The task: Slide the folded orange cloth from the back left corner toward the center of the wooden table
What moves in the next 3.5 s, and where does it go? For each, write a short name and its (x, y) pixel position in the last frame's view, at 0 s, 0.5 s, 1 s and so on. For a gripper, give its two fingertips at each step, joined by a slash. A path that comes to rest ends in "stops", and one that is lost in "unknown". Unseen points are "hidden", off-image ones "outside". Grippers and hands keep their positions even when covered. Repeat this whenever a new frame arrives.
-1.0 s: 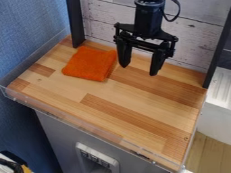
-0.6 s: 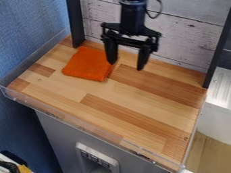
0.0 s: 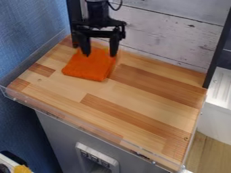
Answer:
folded orange cloth: (91, 64) (91, 64) (91, 64) (91, 64) (91, 64) (93, 66) (104, 75) (115, 84)
black robot gripper: (87, 56)/(113, 57) (80, 53)/(105, 52) (81, 55)/(101, 53) (92, 60)/(97, 59) (97, 64)/(101, 64) (101, 70)/(104, 69) (112, 80)/(115, 79) (123, 90)/(126, 90)

